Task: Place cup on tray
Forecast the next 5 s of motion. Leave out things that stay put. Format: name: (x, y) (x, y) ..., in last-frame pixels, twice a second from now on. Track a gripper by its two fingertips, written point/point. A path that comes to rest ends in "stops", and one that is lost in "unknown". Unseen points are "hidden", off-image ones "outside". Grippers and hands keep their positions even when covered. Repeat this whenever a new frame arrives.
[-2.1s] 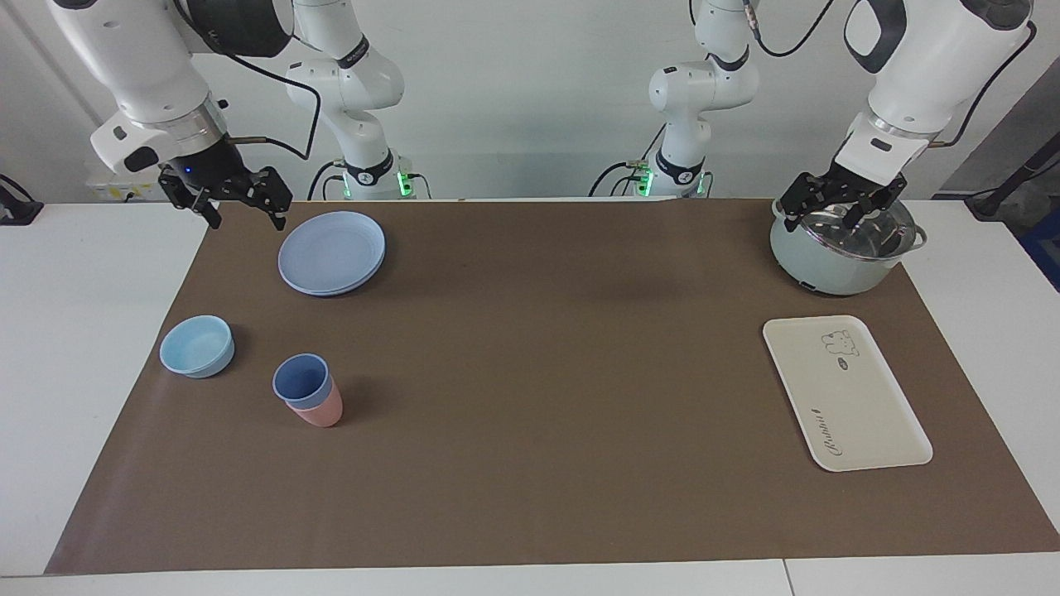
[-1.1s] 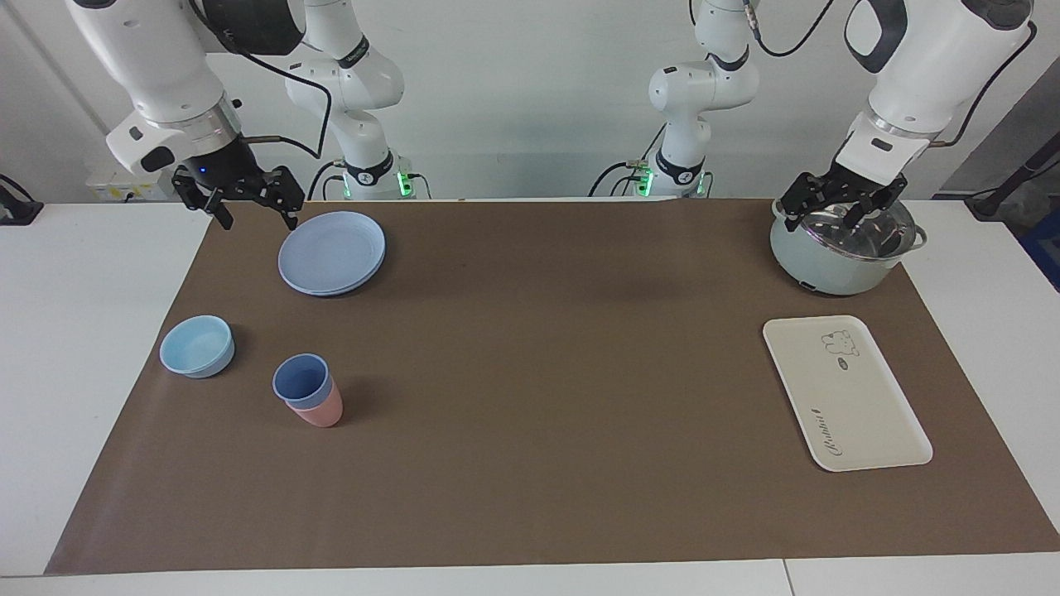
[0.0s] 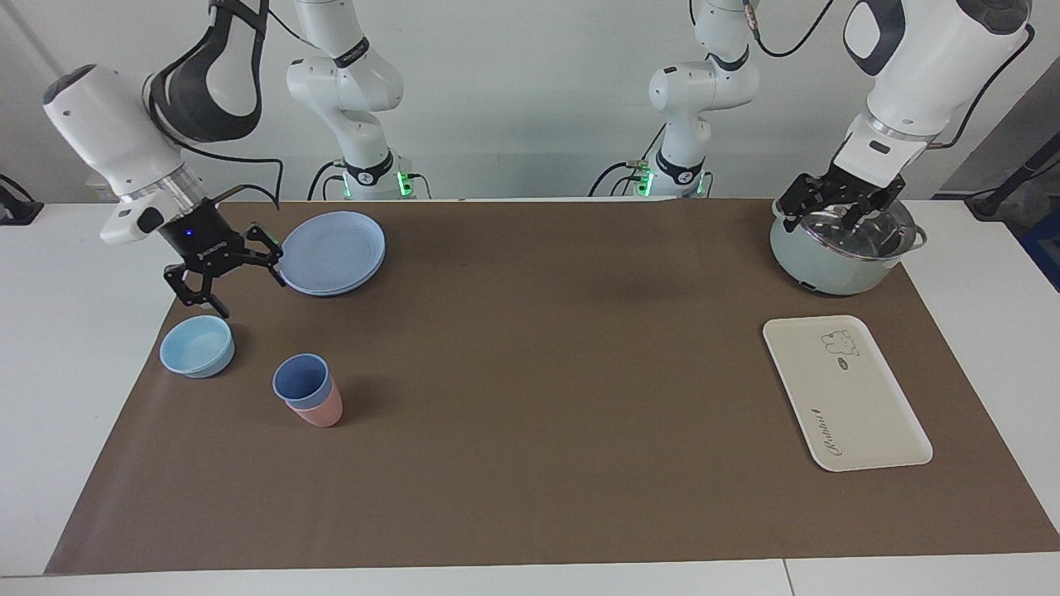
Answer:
blue cup: (306, 387) (306, 387) (306, 387) (308, 387) (302, 387) (297, 353) (389, 303) (463, 271) (520, 247) (522, 248) (523, 255)
pink cup: (313, 397) (313, 397) (313, 397) (313, 397) (309, 397) (301, 361) (381, 307) (447, 276) (499, 253) (500, 255) (502, 261)
robot's left gripper: (790, 227)/(845, 224) (793, 228)/(847, 224) (794, 227)/(848, 223) (794, 226)/(847, 222) (792, 225)/(846, 222) (787, 226)/(841, 223) (761, 233)/(813, 235) (699, 252)/(736, 256) (598, 281)/(622, 282) (574, 266)/(593, 268) (553, 248)/(561, 249)
robot's right gripper: (231, 314)/(284, 286) (263, 382)/(304, 345) (286, 406)/(324, 368) (299, 415)/(338, 377) (299, 418)/(335, 383) (288, 371)/(327, 335) (365, 323)/(405, 291) (463, 286)/(496, 259) (496, 271)/(525, 244) (497, 273)/(526, 246) (499, 281)/(528, 253)

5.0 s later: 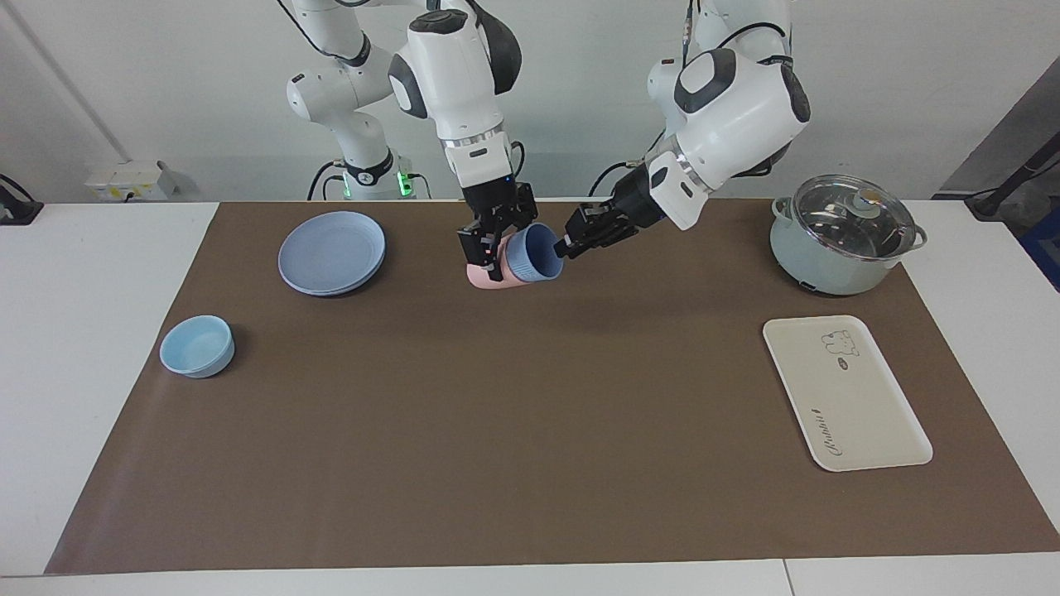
blue cup: (523, 255) (522, 254) (542, 253) (699, 290) (804, 307) (878, 344) (881, 363) (874, 368) (870, 373) stops
pink cup: (502, 262) (505, 266) (505, 267) (496, 269) (434, 293) (321, 330) (299, 352) (297, 374) (298, 397) stops
robot's left gripper: (552, 248)/(560, 249) (551, 246)/(553, 246) (570, 245)/(571, 245) (721, 273)/(723, 273) (878, 295)/(880, 295) (902, 326)/(904, 326) (906, 345)/(908, 345) (895, 351)/(897, 350) (893, 355)/(895, 354) (896, 356)/(898, 355) (899, 358)/(904, 355)
robot's right gripper: (499, 281)/(527, 253) (498, 281)/(526, 254) (498, 282)/(527, 255) (487, 287)/(518, 260) (371, 328)/(416, 297) (298, 352)/(343, 316) (286, 381)/(325, 344) (278, 408)/(312, 371) (288, 418)/(320, 383) (265, 410)/(305, 369) (219, 354)/(267, 315)

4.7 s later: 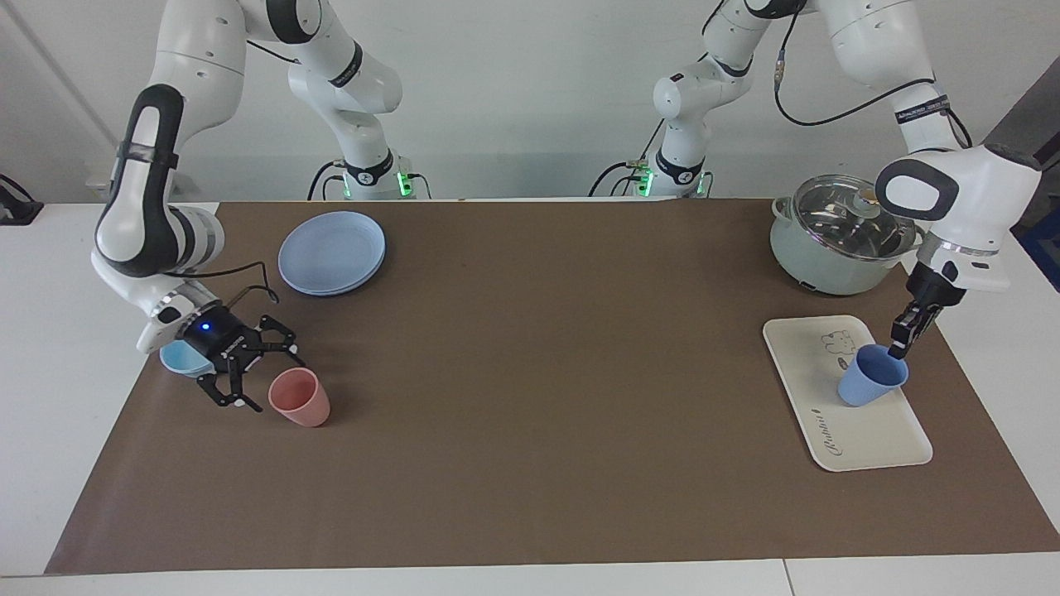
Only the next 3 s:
robot's left gripper: (896, 356)/(899, 354) (903, 360)/(908, 356) (899, 340)/(906, 336) (845, 290)/(858, 288) (811, 262)/(835, 260) (791, 265)/(847, 263) (794, 265)/(852, 265)
robot's right gripper: (248, 392)/(291, 350) (202, 342)/(253, 310) (223, 315)/(283, 304) (253, 244)/(313, 247) (220, 210)/(281, 216) (223, 208)/(284, 214) (233, 204)/(293, 209)

